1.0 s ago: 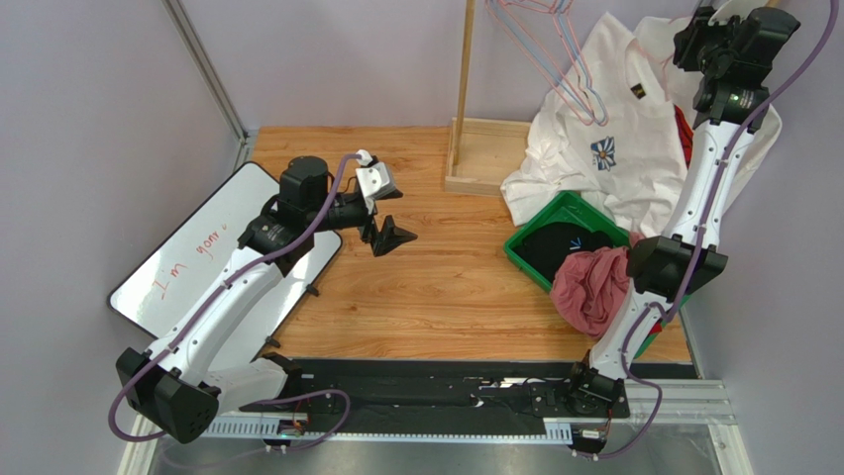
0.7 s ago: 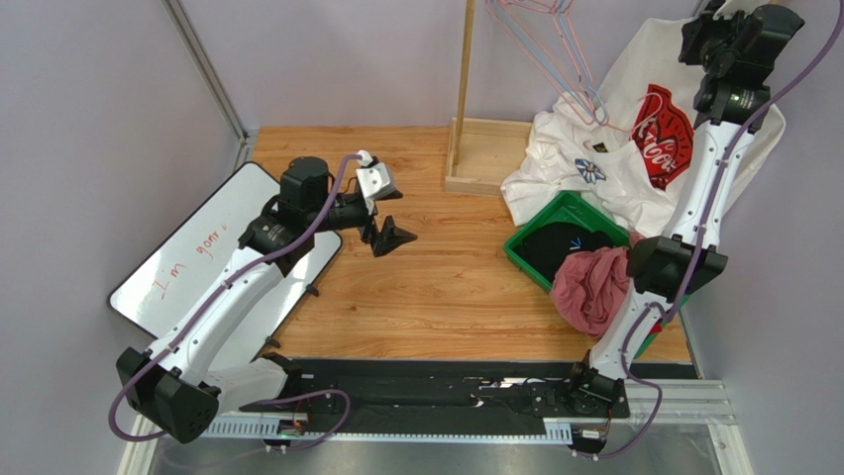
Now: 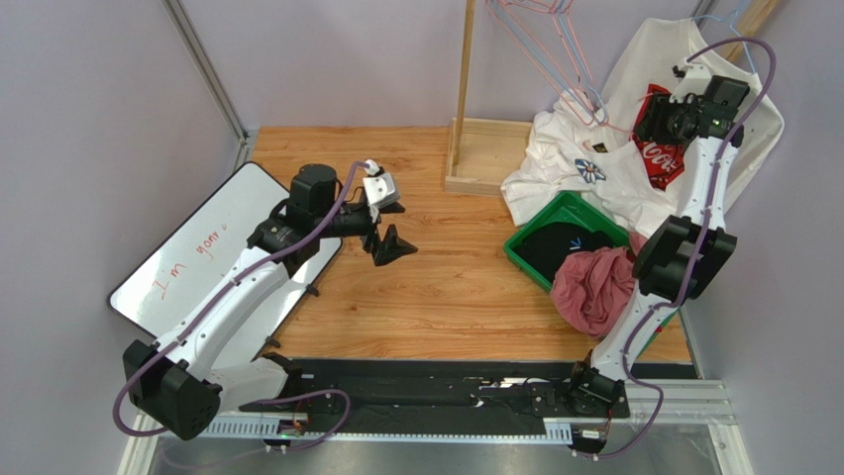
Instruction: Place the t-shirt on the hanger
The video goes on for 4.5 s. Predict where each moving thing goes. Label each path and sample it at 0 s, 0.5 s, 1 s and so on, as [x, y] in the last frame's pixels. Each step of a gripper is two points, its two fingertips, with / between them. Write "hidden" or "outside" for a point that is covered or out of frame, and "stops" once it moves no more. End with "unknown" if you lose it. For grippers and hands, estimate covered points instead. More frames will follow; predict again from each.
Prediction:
white t-shirt with blue logo: [584, 172] [584, 172] [586, 168] [618, 135] [631, 122] [629, 123] [630, 131] stops
pink wire hanger: [612, 130] [612, 130] [618, 123] [655, 62] [669, 26] [665, 34] [665, 47] stops
robot's left gripper: [406, 212]/[418, 248] [408, 221]/[419, 254] [409, 220]/[420, 253] [412, 219]/[422, 253] [413, 217]/[423, 251] [411, 217]/[422, 251] [410, 219]/[420, 254] [409, 218]/[419, 254] [408, 219]/[417, 255] [362, 169]/[386, 188]
robot's right gripper: [637, 131]/[652, 131] [627, 156]/[641, 156] [629, 168]/[629, 168] [660, 115]/[660, 115] [692, 58]/[692, 58] [684, 66]/[684, 66] [684, 95]/[689, 96] [684, 115]/[686, 116] [674, 140]/[700, 144] [640, 117]/[686, 111]

